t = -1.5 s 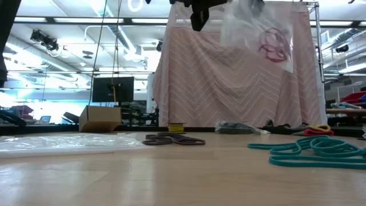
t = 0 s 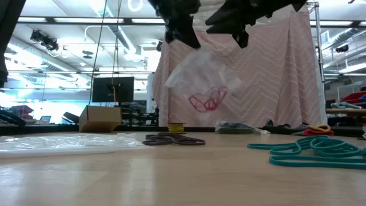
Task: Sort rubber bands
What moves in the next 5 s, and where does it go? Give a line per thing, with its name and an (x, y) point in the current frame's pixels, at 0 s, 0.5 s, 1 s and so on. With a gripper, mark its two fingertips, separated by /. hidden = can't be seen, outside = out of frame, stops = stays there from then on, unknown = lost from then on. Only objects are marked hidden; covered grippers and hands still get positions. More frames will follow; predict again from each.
clear zip bag with red rubber bands: (204, 84) (202, 95) (200, 105) (198, 116) (199, 126) (202, 132) (213, 132) (220, 132) (221, 132) (221, 132) (225, 131)
robot's left gripper: (198, 48)/(198, 48) (188, 49)/(188, 48) (213, 49)/(213, 48) (196, 94)/(198, 88) (177, 92)/(177, 85) (157, 126)/(160, 115) (182, 118)/(182, 117) (182, 108)/(183, 106) (175, 125)/(179, 115) (184, 126)/(189, 115) (187, 128)/(192, 116)
robot's right gripper: (206, 26)/(207, 32) (217, 58)/(221, 63) (231, 60)/(235, 67) (238, 71)/(242, 77) (238, 73)/(243, 78) (239, 73)/(243, 79) (237, 71)/(241, 77) (236, 68)/(239, 73) stops

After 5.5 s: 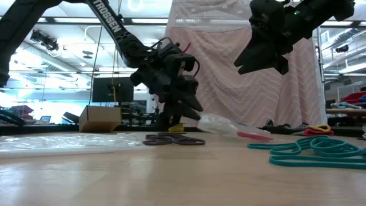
clear zip bag with red rubber bands: (233, 128) (247, 127) (248, 132) (248, 132) (237, 132) (226, 132) (217, 132) (217, 132) (217, 132) (218, 114) (214, 73)
robot's left gripper: (198, 118)/(201, 110) (219, 89)/(219, 88) (215, 85)/(215, 84) (184, 125)/(184, 125) (192, 125)/(192, 125) (218, 81)/(217, 80) (194, 78)/(194, 78) (194, 18)/(194, 17) (183, 30)/(182, 29) (183, 29)/(183, 28) (181, 19)/(176, 12)
robot's right gripper: (234, 66)/(238, 71) (234, 65)/(236, 70) (245, 69)/(247, 75) (245, 119)/(252, 124) (212, 126)/(219, 132) (200, 103)/(205, 111) (229, 112)/(230, 114) (211, 106)/(210, 106) (211, 129)/(211, 127) (218, 111)/(218, 111) (219, 36)/(219, 36)

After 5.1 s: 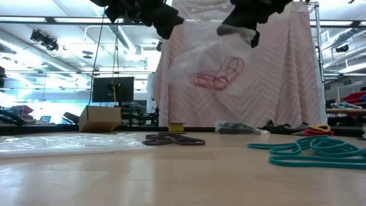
clear zip bag with red rubber bands: (213, 64) (201, 46) (201, 41) (200, 37) (198, 40) (198, 41) (196, 44) (189, 47) (182, 50) (177, 51) (176, 49)
robot's left gripper: (183, 21)/(177, 14) (187, 23)/(182, 15) (185, 8)/(185, 8) (183, 14)/(183, 14) (185, 9)/(185, 9) (188, 6)/(188, 6) (187, 8)/(187, 8) (186, 9)/(186, 9) (185, 1)/outside (184, 0)/outside (186, 8)/outside
robot's right gripper: (218, 33)/(218, 33) (209, 18)/(209, 18) (207, 19)/(207, 19) outside/(204, 8) outside/(200, 10) (185, 2)/(187, 11) (188, 7)/(188, 8) (190, 13)/(190, 13) (192, 20)/(192, 20) (191, 16)/(191, 17) (190, 13)/(190, 13)

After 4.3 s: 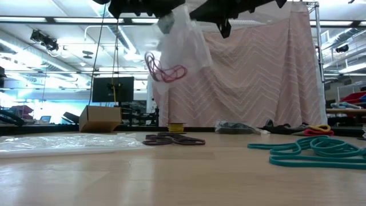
clear zip bag with red rubber bands: (178, 51) (176, 49) (175, 47) (173, 46) (173, 45) (173, 43) (172, 44) (172, 44) (170, 42) (167, 34) (164, 27)
robot's left gripper: (185, 1)/outside (185, 4)/outside (189, 6)/outside (184, 9)/outside (188, 7)/(186, 3) (186, 5)/(186, 5) (186, 5)/(186, 5) (186, 4)/(186, 4) (186, 2)/(186, 2) outside outside
robot's right gripper: (191, 17)/(191, 18) (191, 16)/(191, 16) (190, 10)/(190, 10) (189, 10)/(189, 10) (189, 9)/(189, 9) (188, 3)/(188, 9) (187, 1)/(187, 7) (188, 5)/(188, 9) (188, 7)/(188, 8) (190, 15)/(190, 15) (192, 25)/(192, 25)

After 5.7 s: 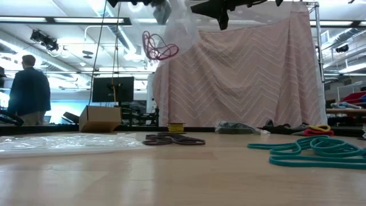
clear zip bag with red rubber bands: (165, 29) (164, 22) (164, 15) (164, 9) (173, 26) (186, 49) (212, 96) (232, 113) (250, 123) (259, 125) (271, 126)
robot's right gripper: outside/(190, 9) outside/(189, 3) (190, 4)/(190, 4) (190, 6)/(190, 6) (190, 8)/(190, 8) (206, 52)/(206, 52) (226, 83)/(226, 83) (253, 112)/(253, 112) (277, 125)/(277, 125) (293, 128)/(293, 128) (295, 126)/(296, 126)

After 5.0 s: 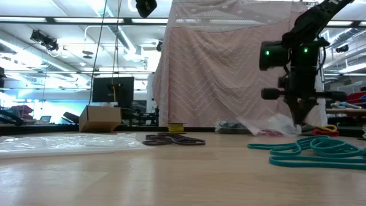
clear zip bag with red rubber bands: (271, 126) (281, 130) stops
empty clear zip bag: (80, 141) (80, 141) (80, 141) (80, 141) (80, 141) (80, 141) (86, 134) (116, 98) (146, 62) (173, 36) (192, 29)
robot's left gripper: outside outside (160, 7)/outside (131, 35)/(131, 27) (118, 112)/(119, 108) (118, 129)/(120, 124) (116, 141)/(117, 139) (123, 134)/(123, 134) (157, 78)/(157, 77) outside outside
robot's right gripper: (295, 126)/(296, 126) (296, 108)/(301, 109) (238, 36)/(241, 45) (248, 39)/(248, 50) (232, 42)/(233, 53) (233, 42)/(234, 53) (235, 46)/(236, 57) (233, 51)/(234, 60) (223, 31)/(224, 40) outside outside

